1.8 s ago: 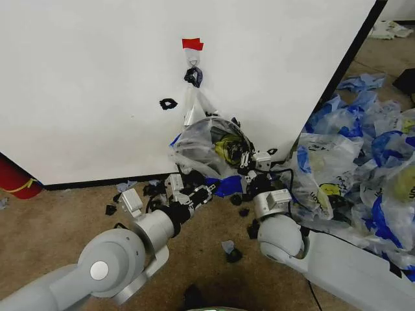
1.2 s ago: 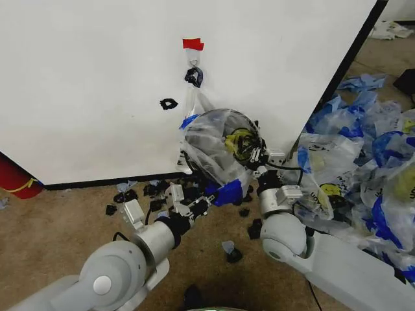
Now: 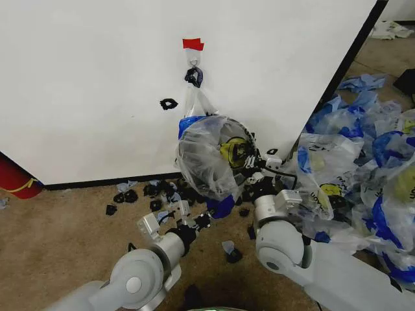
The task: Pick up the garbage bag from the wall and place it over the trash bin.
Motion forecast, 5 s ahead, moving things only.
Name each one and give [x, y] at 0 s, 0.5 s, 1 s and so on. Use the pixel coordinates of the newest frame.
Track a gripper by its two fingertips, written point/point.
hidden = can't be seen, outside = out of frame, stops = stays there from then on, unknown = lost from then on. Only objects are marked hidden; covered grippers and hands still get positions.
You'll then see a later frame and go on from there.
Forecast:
translucent garbage bag with blue handles: [217, 161] [212, 165] [207, 169] [206, 170] [207, 170] [209, 168] [212, 167] [213, 167] [218, 169] [223, 171] [219, 170]
black round trash bin: [217, 161] [211, 164] [206, 169] [206, 170] [207, 170] [209, 168] [212, 166] [213, 166] [218, 168] [223, 171] [219, 170]
robot's left gripper: [216, 207]/[216, 207] [214, 211]/[214, 211] [209, 214]/[209, 213] [204, 217]/[204, 217] [201, 219]/[201, 218] [197, 219]/[204, 216] [185, 225]/[204, 217] [179, 226]/[200, 217] [167, 216]/[189, 208] [139, 192]/[162, 184] [155, 148]/[165, 145]
robot's right gripper: [252, 143]/[252, 143] [245, 150]/[245, 150] [241, 155]/[241, 155] [241, 156]/[241, 156] [243, 156]/[243, 156] [247, 151]/[247, 151] [247, 151]/[247, 151] [248, 150]/[248, 150] [256, 151]/[256, 151] [259, 155]/[259, 155] [258, 151]/[258, 151]

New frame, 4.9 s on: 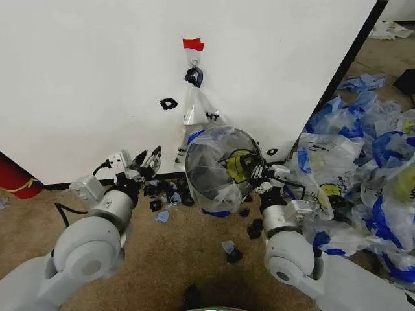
translucent garbage bag with blue handles: [222, 170] [206, 173] [191, 176] [181, 181] [172, 187] [169, 193] [167, 198] [170, 197] [172, 195] [173, 188] [174, 187]
black round trash bin: [222, 169] [207, 173] [192, 177] [183, 182] [175, 187] [172, 194] [171, 199] [173, 197] [175, 196] [177, 188] [177, 187]
robot's left gripper: [144, 155]/[158, 151] [201, 162]/[201, 162] [208, 178]/[208, 178] [195, 179]/[195, 179] [186, 180]/[186, 180] [187, 183]/[187, 183] [189, 182]/[189, 182] [192, 181]/[192, 181] [197, 182]/[197, 182] [203, 185]/[203, 185] [207, 186]/[207, 186]
robot's right gripper: [259, 154]/[259, 154] [244, 146]/[244, 146] [222, 152]/[222, 152] [210, 155]/[210, 155] [205, 157]/[205, 157] [200, 162]/[200, 162] [198, 166]/[197, 166] [198, 168]/[198, 168] [201, 166]/[201, 166] [203, 157]/[203, 157] [202, 156]/[202, 156]

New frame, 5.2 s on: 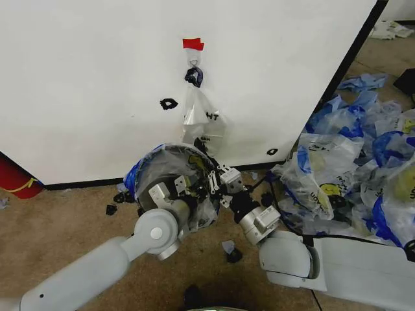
translucent garbage bag with blue handles: [174, 187] [177, 187] [179, 187] [180, 189] [181, 191] [183, 191] [190, 186] [197, 184] [203, 185] [202, 191] [203, 200]
black round trash bin: [178, 187] [180, 187] [182, 188] [183, 190] [184, 192] [185, 192] [192, 186] [199, 184] [205, 184] [203, 190] [203, 198]
robot's left gripper: [209, 185]/[209, 185] [219, 182]/[219, 182] [218, 181]/[218, 181] [207, 179]/[207, 179] [199, 173]/[199, 173] [202, 172]/[202, 172] [208, 176]/[209, 176] [197, 170]/[197, 170] [185, 174]/[185, 173] [178, 169]/[178, 169] [170, 150]/[177, 148]
robot's right gripper: [204, 156]/[204, 156] [207, 157]/[207, 157] [208, 157]/[208, 157] [213, 157]/[213, 157] [211, 163]/[211, 163] [212, 162]/[212, 162] [220, 157]/[220, 157] [228, 161]/[228, 161] [232, 161]/[232, 161] [230, 163]/[230, 163] [237, 177]/[237, 177]

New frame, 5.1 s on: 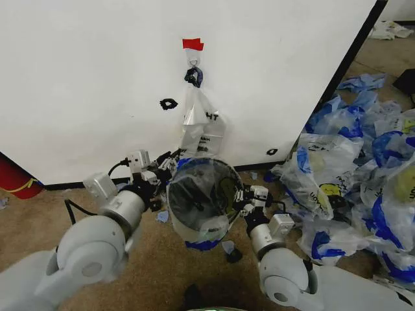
translucent garbage bag with blue handles: [204, 201] [191, 213] [191, 216] [192, 219] [193, 222] [197, 222] stops
black round trash bin: [204, 200] [191, 211] [191, 214] [192, 217] [193, 220] [197, 220] stops
robot's left gripper: [170, 152]/[179, 150] [166, 157]/[189, 153] [165, 159]/[190, 154] [163, 159]/[189, 154] [163, 162]/[188, 157] [162, 162]/[188, 157] [162, 163]/[187, 159] [161, 159]/[187, 155] [151, 160]/[177, 157] [138, 157]/[167, 157] [115, 153]/[143, 149]
robot's right gripper: [237, 178]/[237, 178] [223, 189]/[223, 189] [219, 195]/[219, 195] [220, 197]/[220, 197] [222, 199]/[218, 199] [231, 200]/[214, 199] [240, 203]/[217, 202] [242, 179]/[220, 180] [292, 114]/[268, 119] [367, 104]/[333, 107] [407, 128]/[363, 127]

